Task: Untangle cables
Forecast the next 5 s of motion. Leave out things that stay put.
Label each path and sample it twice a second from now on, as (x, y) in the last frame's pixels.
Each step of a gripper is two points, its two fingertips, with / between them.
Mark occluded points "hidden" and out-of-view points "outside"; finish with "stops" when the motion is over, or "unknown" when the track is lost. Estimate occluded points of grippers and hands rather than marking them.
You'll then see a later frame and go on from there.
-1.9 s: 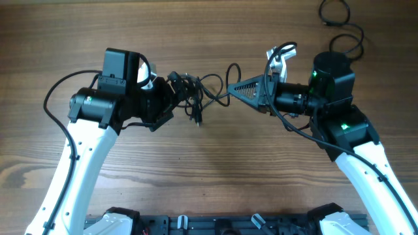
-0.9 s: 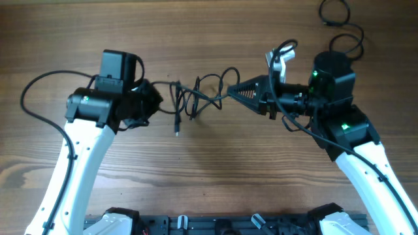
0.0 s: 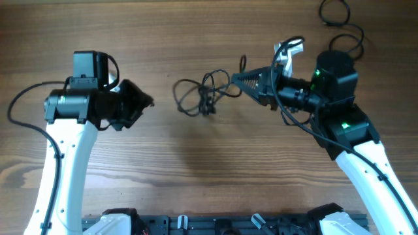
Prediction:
long black cable: (206, 93) (201, 85) (206, 87) (207, 85) (218, 85) (224, 99) (226, 121) (230, 118) (219, 104) (234, 118) (234, 112)
robot's left gripper: (142, 111)/(152, 100) (164, 101)/(176, 89) (174, 107)/(183, 98) (176, 106)/(177, 105) (141, 110)/(143, 108) (138, 116)/(145, 107) (147, 114)/(158, 101) (147, 112)/(158, 100) (147, 112)/(158, 100) (144, 116)/(162, 96) (163, 122)/(185, 99)
robot's right gripper: (233, 77)/(233, 78) (231, 65)/(231, 65) (231, 65)/(231, 66) (231, 65)/(231, 65) (236, 68)/(236, 68) (233, 56)/(233, 56) (252, 100)/(252, 100) (232, 103)/(232, 103) (231, 66)/(232, 67) (251, 88)/(252, 89) (244, 86)/(244, 86)

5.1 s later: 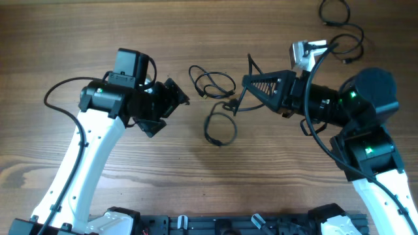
long black cable: (233, 110) (233, 99) (234, 88) (234, 85) (234, 88) (232, 89) (231, 90) (233, 92) (235, 107) (236, 121) (239, 129)
robot's left gripper: (166, 122)/(188, 99) (180, 124)/(201, 108) (189, 125)/(212, 115) (195, 119)/(209, 113) (201, 116)/(203, 115) (193, 118)/(208, 112) (197, 116)/(205, 113) (200, 115)/(200, 115) (187, 116)/(210, 107) (197, 115)/(219, 107) (227, 115)/(248, 115)
robot's right gripper: (244, 80)/(244, 81) (259, 49)/(259, 49) (257, 33)/(256, 34) (255, 33)/(255, 33) (253, 36)/(252, 37) (252, 37)/(252, 38) (251, 39)/(251, 39) (251, 38)/(251, 38) (251, 96)/(251, 96) (250, 88)/(250, 88) (247, 87)/(247, 87)

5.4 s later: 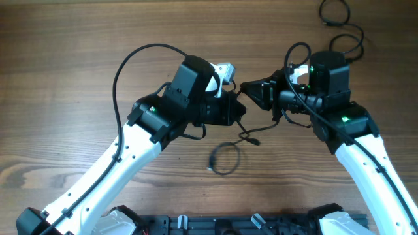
long black cable: (240, 136) (231, 130) (229, 129) (233, 122) (238, 116) (242, 110) (255, 119) (280, 129) (283, 132) stops
robot's left gripper: (244, 110)/(244, 110) (231, 105)/(231, 104) (230, 102)/(230, 102) (227, 111)/(227, 111) (213, 111)/(213, 111) (218, 108)/(219, 108) (198, 117)/(231, 110) (198, 117)/(231, 110) (198, 117)/(231, 110) (169, 117)/(197, 98) (149, 123)/(174, 99)
robot's right gripper: (242, 86)/(242, 86) (254, 70)/(263, 95) (256, 105)/(271, 123) (261, 108)/(261, 108) (283, 68)/(284, 68) (304, 64)/(305, 64) (339, 94)/(339, 94) (357, 105)/(375, 123) (337, 92)/(365, 117) (245, 110)/(267, 111) (224, 135)/(234, 133)

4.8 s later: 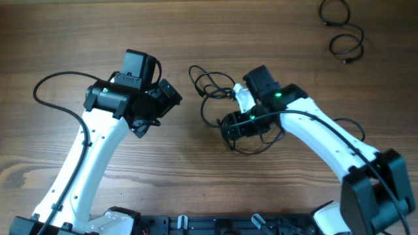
long black cable: (282, 132) (281, 132) (279, 131) (271, 125) (267, 123) (266, 124) (265, 124) (265, 121) (266, 115) (270, 111) (282, 113)
robot's left gripper: (150, 123)/(176, 99) (149, 124)/(174, 100) (153, 124)/(177, 102) (183, 112)/(204, 100) (204, 97)/(213, 95) (210, 98)/(225, 97) (209, 94)/(217, 94) (215, 100)/(218, 100) (210, 102)/(228, 103) (203, 103)/(225, 102) (206, 111)/(215, 111)
robot's right gripper: (224, 133)/(241, 130) (226, 132)/(235, 130) (227, 120)/(227, 120) (236, 95)/(236, 95) (239, 106)/(239, 106) (230, 110)/(230, 110) (228, 111)/(228, 111) (226, 104)/(227, 104) (223, 94)/(223, 94) (232, 83)/(232, 83) (244, 62)/(244, 63)

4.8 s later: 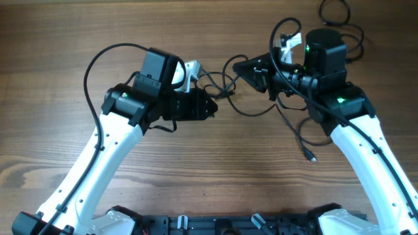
long black cable: (274, 106) (294, 122) (318, 136) (336, 140) (331, 133) (323, 123) (321, 121) (322, 122) (334, 116) (341, 109) (346, 102)
robot's left gripper: (206, 109)/(217, 108) (198, 106)/(226, 104) (194, 108)/(223, 107) stops
robot's right gripper: (236, 66)/(236, 66) (247, 69)/(247, 70) (305, 82)/(305, 82) (363, 70)/(364, 70) (306, 81)/(322, 94) (327, 82)/(355, 106) (355, 117)/(373, 148) (345, 120)/(355, 143) (359, 112)/(359, 113) (397, 58)/(397, 58) (380, 75)/(397, 90)

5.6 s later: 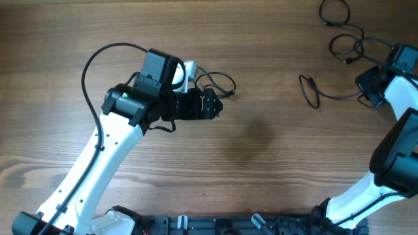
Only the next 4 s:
long black cable: (353, 93) (353, 90) (353, 87) (353, 84) stops
robot's right gripper: (365, 87)/(366, 88) (379, 52)/(401, 79) (284, 81)/(311, 89) (284, 93)/(292, 93) (295, 69)/(295, 69) (287, 64)/(313, 71) (344, 59)/(371, 77) (348, 77)/(357, 83) (369, 71)/(370, 72)

